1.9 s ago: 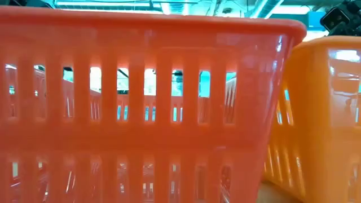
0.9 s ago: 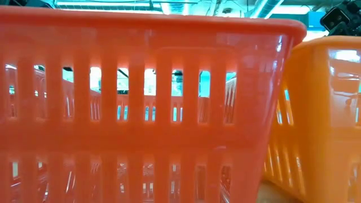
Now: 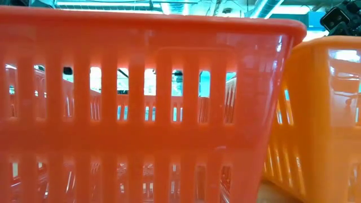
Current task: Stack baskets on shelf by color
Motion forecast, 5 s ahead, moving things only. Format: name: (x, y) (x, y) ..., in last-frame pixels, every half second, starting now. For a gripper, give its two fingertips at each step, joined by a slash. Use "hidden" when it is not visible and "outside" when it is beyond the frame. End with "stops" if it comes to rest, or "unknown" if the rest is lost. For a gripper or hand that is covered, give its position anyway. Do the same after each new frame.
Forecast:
left gripper: outside outside outside outside (125, 41)/(116, 41) (112, 54)/(103, 54) stops
right gripper: (330, 65)/(341, 65) (327, 59)/(338, 59) outside outside outside outside outside (230, 37)/(240, 39) (206, 55)/(219, 55) (199, 74)/(214, 74) (198, 92)/(213, 92)

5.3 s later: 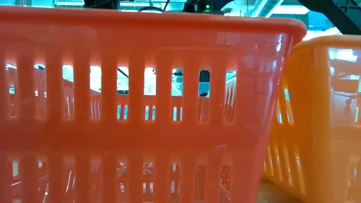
left gripper: (111, 55)/(103, 55) (111, 55)/(103, 55) (111, 55)/(103, 55) (111, 55)/(103, 55) (111, 56)/(103, 56) (114, 58)/(105, 58) (115, 59)/(106, 59) (115, 59)/(106, 59) (115, 59)/(106, 59) (114, 66)/(105, 66) (114, 94)/(105, 94)
right gripper: (197, 103)/(213, 103) (197, 96)/(213, 96) (197, 85)/(212, 85) (205, 74)/(217, 74) (215, 67)/(225, 67) (234, 79)/(243, 79) (232, 85)/(241, 85) (234, 83)/(242, 83) (220, 68)/(228, 68) (206, 43)/(215, 44) outside

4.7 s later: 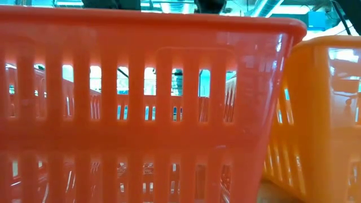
left gripper: (114, 70)/(105, 70) (118, 102)/(110, 102) (137, 104)/(130, 104) (140, 102)/(132, 102) (139, 102)/(132, 102) (138, 102)/(131, 102) (142, 81)/(135, 81) (154, 38)/(147, 37) (164, 12)/(162, 11) (167, 10)/(165, 9) (169, 10)/(167, 9)
right gripper: (204, 33)/(212, 34) outside outside outside outside outside outside outside outside (204, 21)/(211, 24) (198, 16)/(205, 18)

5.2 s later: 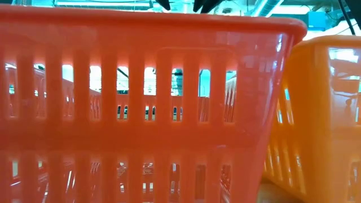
left gripper: (170, 10)/(168, 10) (171, 10)/(169, 9) (173, 9)/(170, 9) (173, 8)/(171, 9) outside outside (142, 11)/(139, 11) stops
right gripper: (195, 12)/(201, 15) (194, 12)/(201, 17) (195, 27)/(202, 30) (195, 31)/(202, 34) (197, 35)/(205, 37) (203, 45)/(212, 46) (222, 50)/(231, 51) (226, 52)/(236, 54) (226, 51)/(236, 52) (227, 47)/(237, 48) (228, 42)/(238, 44)

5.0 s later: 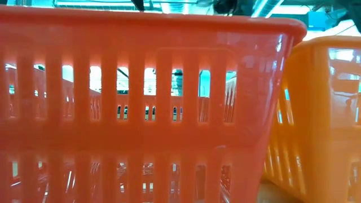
right gripper: (228, 42)/(238, 44) outside (254, 42)/(264, 44) (245, 56)/(256, 58) (240, 70)/(249, 72) (240, 70)/(249, 72) (238, 68)/(248, 70) (239, 69)/(249, 70) (240, 70)/(249, 72) (242, 67)/(251, 69) (247, 59)/(257, 61)

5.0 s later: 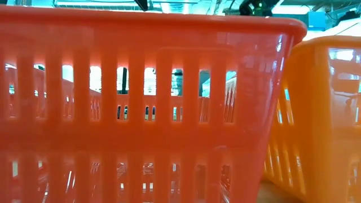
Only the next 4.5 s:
right gripper: (247, 59)/(257, 61) (266, 60)/(277, 62) (286, 62)/(297, 63) (295, 65)/(306, 66) (298, 71)/(309, 72) (297, 73)/(309, 74) (294, 71)/(306, 73) (293, 70)/(305, 72) outside outside

